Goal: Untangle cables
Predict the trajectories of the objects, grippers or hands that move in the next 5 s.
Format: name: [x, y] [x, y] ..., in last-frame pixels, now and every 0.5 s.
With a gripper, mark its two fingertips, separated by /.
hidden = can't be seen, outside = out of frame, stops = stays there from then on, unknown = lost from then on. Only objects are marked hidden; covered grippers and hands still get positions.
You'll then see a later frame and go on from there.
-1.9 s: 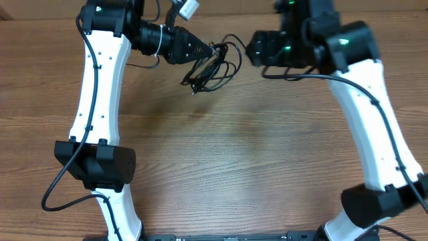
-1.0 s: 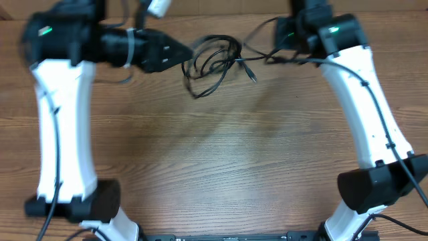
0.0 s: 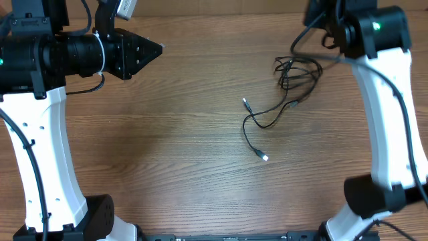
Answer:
black cable with black plugs: [300, 71] [265, 80] [262, 87] [268, 94] [274, 100] [274, 100] [249, 86] [211, 72] [206, 63] [211, 70] [213, 68]
thin black cable: [280, 102] [272, 106] [271, 108] [273, 108] [274, 109] [274, 109] [246, 107] [222, 107] [223, 108] [227, 112] [229, 112]
black cable with silver plugs: [286, 87] [273, 95] [267, 99] [262, 101] [257, 104] [257, 104] [231, 107] [201, 120] stops
robot's left gripper: [160, 49]/[160, 49] [156, 51]/[156, 51] [153, 55]/[153, 56] [149, 59]/[149, 59] [148, 61]/[148, 61] [148, 66]/[148, 66] [148, 66]/[148, 66] [135, 59]/[135, 60] [174, 51]/[184, 58] [211, 49]/[219, 62] [206, 45]/[218, 62]
robot's right gripper: [316, 2]/[316, 2] [229, 12]/[229, 12] [205, 45]/[205, 45] [251, 28]/[293, 33] [297, 46]/[314, 69] [283, 83]/[294, 108] [257, 93]/[257, 93] [216, 59]/[216, 59] [220, 53]/[220, 53] [228, 60]/[228, 60] [231, 55]/[231, 55]

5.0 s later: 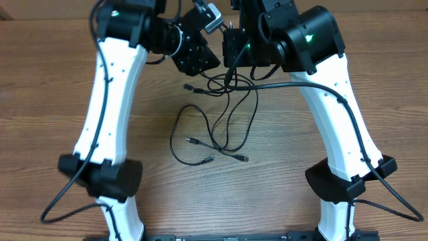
black cable with black plugs: [213, 68] [214, 70] [214, 71] [213, 71] [209, 72] [162, 65] [171, 74] [214, 82] [208, 62] [192, 33] [200, 21]
thin black cable: [229, 112] [227, 113] [227, 114] [226, 114] [225, 114] [189, 102] [184, 102] [210, 108] [239, 104] [245, 102] [245, 102]
black cable with silver plugs: [203, 121] [203, 123] [203, 123] [202, 123] [201, 125] [179, 119] [175, 120] [194, 124] [198, 123] stops
robot's left gripper: [206, 45]/[218, 62] [201, 32]/[214, 53] [196, 32]/[209, 50] [197, 34]/[207, 48] [190, 45]/[190, 45] [123, 47]/[123, 47] [172, 80]/[172, 79] [222, 71]/[222, 71] [193, 22]/[193, 22] outside outside
robot's right gripper: [231, 55]/[231, 55] [230, 61]/[230, 61] [227, 65]/[227, 65] [233, 62]/[233, 62] [240, 63]/[240, 63] [259, 35]/[287, 39] [241, 45]/[276, 50] [243, 45]/[274, 50] [241, 47]/[275, 52] [223, 52]/[251, 47] [194, 25]/[219, 8]

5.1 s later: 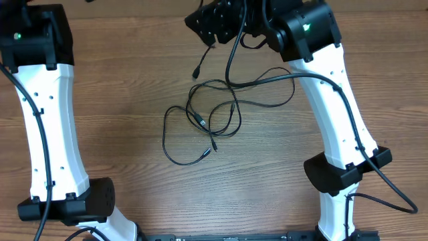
black cable with black plugs: [203, 20] [187, 23] [266, 13] [359, 19] [377, 3] hidden [418, 35] [407, 50] [407, 47] [414, 51] [416, 53]
robot's left gripper: outside outside outside outside outside outside [150, 2]/outside [150, 17]/[192, 12] [149, 23]/[191, 19] [152, 25]/[194, 22] [156, 25]/[197, 22]
robot's right gripper: [190, 26]/[215, 8] [195, 21]/[195, 21] [345, 21]/[345, 21] outside outside outside outside outside outside outside outside

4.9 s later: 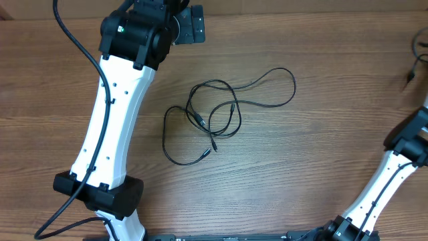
black cable with black plugs: [420, 54] [400, 50] [405, 50] stops
thin black cable: [245, 102] [245, 102] [245, 102] [245, 102] [245, 102] [245, 102] [243, 92] [259, 64] [358, 35] hidden [421, 70]
black cable with silver plugs: [199, 122] [199, 122] [199, 122] [199, 122] [199, 122] [199, 122] [200, 121] [208, 116] [236, 94] [247, 85] [247, 85]
robot's left gripper: [154, 25]/[195, 22] [158, 26]/[199, 22] [157, 30]/[198, 26] [150, 40]/[191, 36] [149, 44]/[189, 39] [146, 56]/[187, 52] [147, 57]/[188, 53] [147, 56]/[188, 52] [147, 56]/[188, 53] [149, 51]/[189, 48] [148, 56]/[188, 52]
robot's right gripper: outside [402, 28]/[407, 38] [411, 32]/outside [372, 17]/[396, 42] [282, 58]/[310, 74] [270, 48]/[279, 76] [265, 75]/[265, 75] outside outside outside outside

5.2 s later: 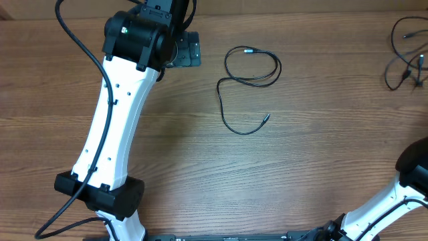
thin black cable: [421, 70] hidden hidden hidden [425, 81] [425, 83] stops
robot's right gripper: outside outside outside outside outside outside outside outside outside [365, 31]/[386, 49] [267, 41]/[283, 61]

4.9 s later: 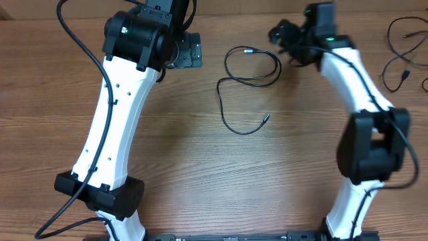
black cable with silver plugs: [247, 85] [246, 89] [245, 93] [247, 106] [251, 123] stops
robot's left gripper: [150, 58]/[191, 54] [148, 64]/[189, 61] [147, 66]/[188, 64] [149, 67]/[190, 64] [152, 67]/[192, 64] [159, 72]/[197, 70] [167, 55]/[205, 54] [163, 66]/[201, 70] [163, 66]/[201, 70] [162, 70]/[199, 74] [162, 70]/[199, 75]
robot's right gripper: [271, 38]/[291, 52] [247, 54]/[251, 80] [244, 65]/[249, 91] [249, 72]/[255, 100] [257, 94]/[260, 120] [256, 90]/[260, 115] [251, 112]/[254, 136] [238, 116]/[240, 141] [247, 106]/[247, 131] [245, 112]/[245, 127] [249, 120]/[249, 120]

